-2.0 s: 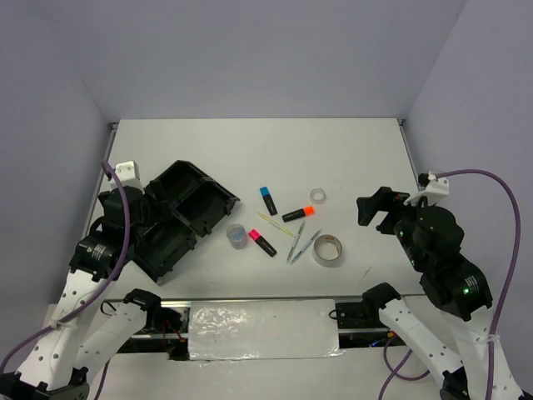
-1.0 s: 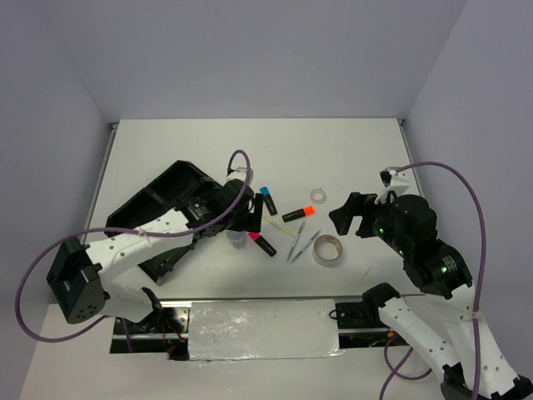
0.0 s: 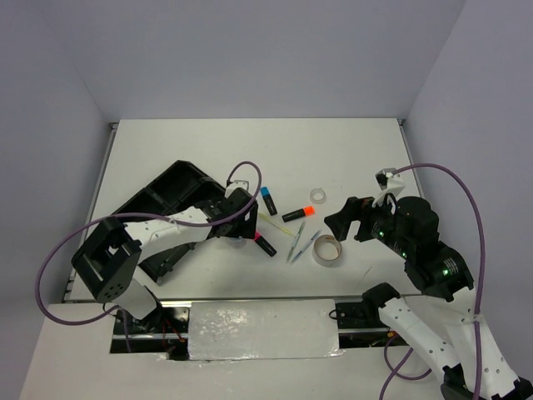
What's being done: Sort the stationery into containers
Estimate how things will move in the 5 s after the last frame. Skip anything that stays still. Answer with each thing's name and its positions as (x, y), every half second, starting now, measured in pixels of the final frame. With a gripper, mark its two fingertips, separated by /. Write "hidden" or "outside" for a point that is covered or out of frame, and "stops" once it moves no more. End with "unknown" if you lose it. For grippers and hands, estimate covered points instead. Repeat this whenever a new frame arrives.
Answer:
clear jar of paper clips: (236, 236) hidden hidden (175, 175) (177, 180) (177, 184) (177, 185) (177, 185) hidden hidden hidden
pink-capped highlighter: (262, 242) (262, 242) (262, 242) (262, 242) (262, 242) (262, 242) (260, 245) (254, 250) (237, 232) (238, 231) hidden
robot's left gripper: (222, 228)/(249, 232) (225, 231)/(245, 234) (190, 178)/(211, 174) (166, 172)/(184, 165) (163, 181)/(187, 172) (165, 166)/(192, 155) (162, 185)/(191, 179) (192, 209)/(215, 204) (222, 213)/(241, 209) (231, 212)/(241, 210) (218, 198)/(223, 197)
robot's right gripper: (325, 218)/(352, 213) (325, 218)/(352, 213) (323, 217)/(350, 211) (321, 218)/(347, 211) (316, 219)/(341, 211) (266, 239)/(287, 229) (257, 246)/(270, 238) (252, 250)/(258, 246) (231, 230)/(237, 226) (231, 228)/(237, 224) (228, 223)/(252, 211)

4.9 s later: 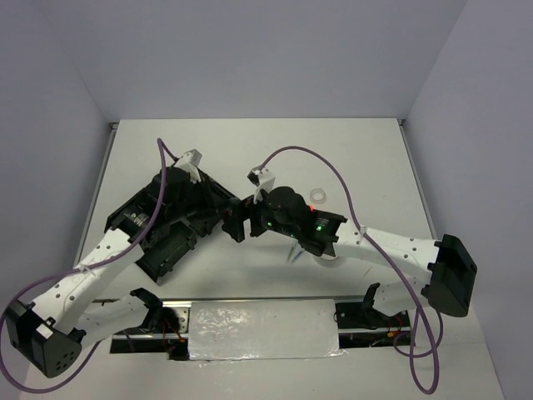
pink-capped highlighter: hidden hidden (141, 198) (138, 220) (137, 227) (137, 227) hidden hidden hidden hidden (137, 227)
blue-capped highlighter: hidden (268, 201) (268, 201) (268, 201) (268, 201) (269, 199) (244, 193) hidden hidden hidden hidden
robot's left gripper: (226, 203)/(230, 202) (143, 180)/(148, 179) (118, 191)/(125, 189) (116, 194)/(145, 185) (123, 212)/(153, 201) (133, 210)/(162, 201) (183, 181)/(204, 173) (209, 175)/(223, 170) (207, 171)/(211, 170) (122, 173)/(128, 172) (118, 191)/(131, 190)
robot's right gripper: (223, 225)/(245, 213) (274, 206)/(299, 200) (276, 222)/(300, 212) (262, 217)/(287, 208) (257, 197)/(276, 192) (268, 202)/(274, 201) (241, 192)/(248, 189) (219, 199)/(226, 195) (209, 198)/(234, 185) (273, 195)/(300, 188) (273, 204)/(298, 196)

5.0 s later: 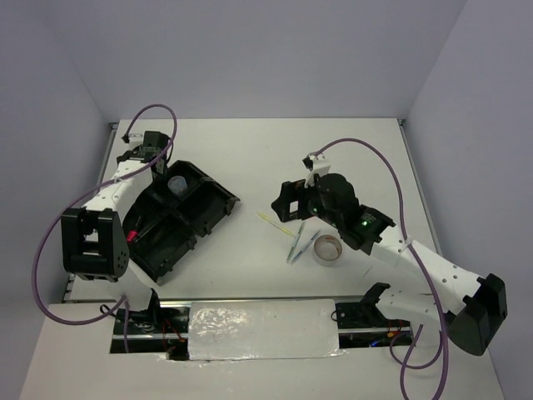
orange-capped highlighter: (298, 214) (298, 214) (298, 214) (298, 214) (297, 215) (288, 207) (270, 190) (247, 187) (244, 189) hidden hidden
robot's left gripper: (118, 191)/(130, 190) (112, 186)/(142, 180) (127, 186)/(159, 180) (138, 185)/(169, 180) (140, 185)/(171, 180) (141, 185)/(172, 180) (157, 181)/(186, 178) (230, 187)/(248, 188) (248, 190)/(249, 190) (158, 186)/(162, 186) (134, 210)/(138, 210)
robot's right gripper: (273, 204)/(299, 196) (275, 196)/(303, 196) (292, 197)/(311, 205) (299, 199)/(315, 208) (297, 204)/(312, 212) (293, 198)/(298, 201) (275, 176)/(282, 179) (247, 167)/(254, 169) (244, 168)/(251, 170) (299, 163)/(322, 176) (304, 176)/(329, 184)

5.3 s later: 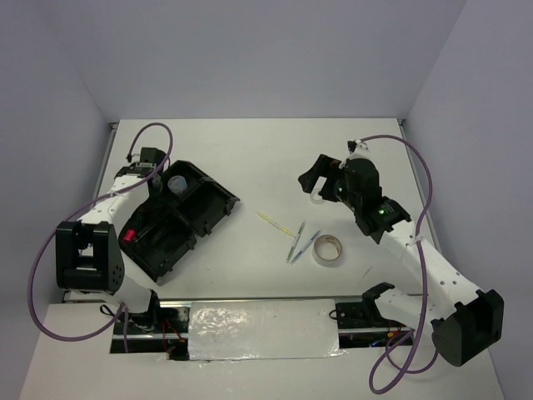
small clear tape roll: (317, 196) hidden hidden (317, 195) (314, 192) (297, 181) hidden hidden (207, 209) stops
robot's left gripper: (122, 211)/(146, 208) (121, 202)/(151, 193) (132, 206)/(162, 198) (136, 205)/(166, 199) (137, 205)/(168, 199) (136, 205)/(166, 199) (126, 206)/(157, 197) stops
robot's right gripper: (301, 177)/(325, 184) (283, 193)/(310, 194) (298, 185)/(317, 185) (306, 188)/(320, 188) (309, 194)/(315, 194) (295, 187)/(295, 187) (205, 177)/(205, 177) (203, 202)/(204, 201) (196, 207)/(207, 199) (223, 191)/(238, 185) (304, 240)/(321, 237)

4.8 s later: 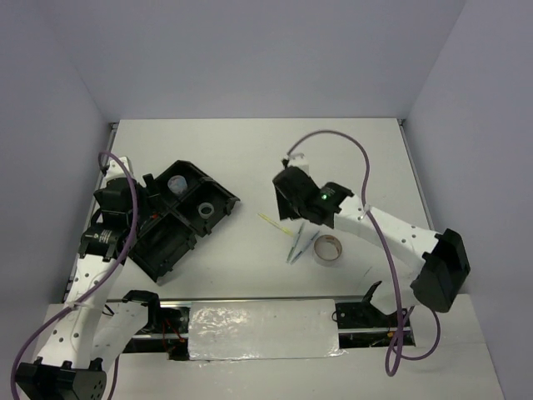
large grey tape roll: (327, 250) (327, 250) (328, 250) (328, 250) (329, 250) (331, 250) (264, 207) hidden hidden hidden (202, 203)
robot's right gripper: (284, 210)/(300, 207) (306, 248)/(323, 245) (316, 248)/(319, 248) (317, 248)/(322, 248) (314, 249)/(320, 248) (317, 249)/(318, 249) (251, 209)/(252, 209) (194, 205)/(195, 204) (190, 204)/(191, 203) (189, 216)/(205, 202) (195, 188)/(216, 174)

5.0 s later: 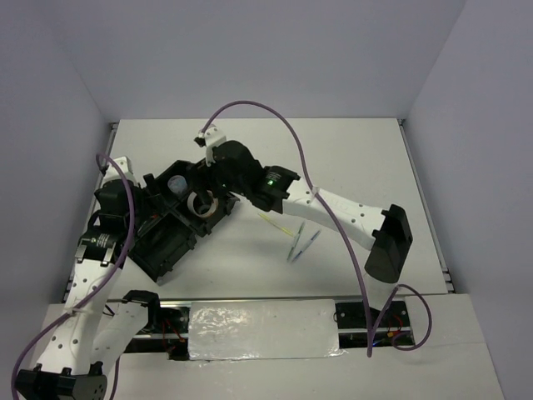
thin yellow pen: (276, 224) (276, 224) (276, 224) (276, 224) (276, 224) (276, 224) (271, 226) (226, 207) (181, 219) (168, 235) (168, 243)
robot's left gripper: (129, 204)/(159, 195) (161, 199)/(190, 196) (258, 217)/(277, 223) (264, 211)/(287, 206) (263, 225)/(281, 217) (267, 224)/(276, 220) (265, 222)/(267, 221) (236, 203)/(238, 203) (172, 208)/(174, 208) (169, 222)/(171, 223) (157, 218)/(168, 219)
robot's right gripper: (195, 188)/(216, 174) (270, 201)/(293, 197) (331, 217)/(348, 218) (327, 226)/(344, 226) (324, 227)/(341, 226) (321, 229)/(338, 228) (320, 229)/(336, 228) (320, 229)/(336, 227) (317, 229)/(332, 225) stops

